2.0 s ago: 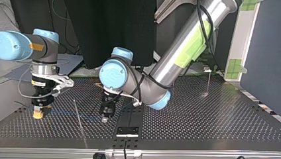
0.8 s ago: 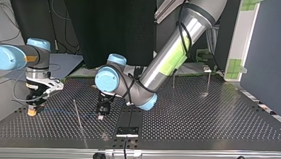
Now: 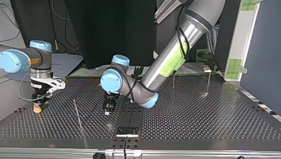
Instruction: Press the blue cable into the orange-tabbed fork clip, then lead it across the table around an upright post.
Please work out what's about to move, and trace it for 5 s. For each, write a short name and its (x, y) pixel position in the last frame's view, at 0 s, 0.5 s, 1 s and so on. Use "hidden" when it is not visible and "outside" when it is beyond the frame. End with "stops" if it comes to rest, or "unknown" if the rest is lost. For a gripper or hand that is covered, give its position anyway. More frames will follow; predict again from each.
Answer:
blue cable: (112, 108) (114, 107) (116, 106) (117, 105) stops
robot's left gripper: (107, 114) (107, 114) (106, 113) (106, 113) (107, 113) (108, 113) (108, 114) (109, 114) (109, 113) (110, 110) (117, 106)
robot's right gripper: (41, 107) (49, 102) (64, 91) (69, 81) (75, 75) (78, 71) (78, 66) (77, 63) (75, 64) (78, 61) (80, 61)

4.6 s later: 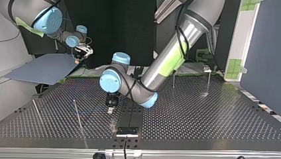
robot's left gripper: (111, 109) (118, 105) (120, 105) (111, 102) (96, 96) (92, 94) (85, 92) (89, 93) (98, 96) (105, 97) (105, 97)

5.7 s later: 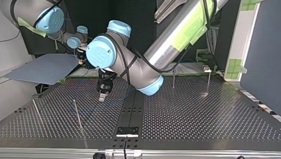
robot's left gripper: (103, 96) (105, 95) (108, 93) (112, 94) (115, 91) (121, 86) (124, 76) (130, 68) (137, 60) (142, 53) (146, 45)

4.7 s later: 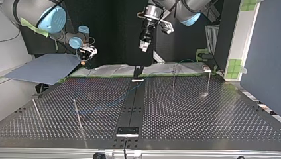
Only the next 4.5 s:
robot's left gripper: (143, 49) (150, 43) (156, 33) (153, 33) stops

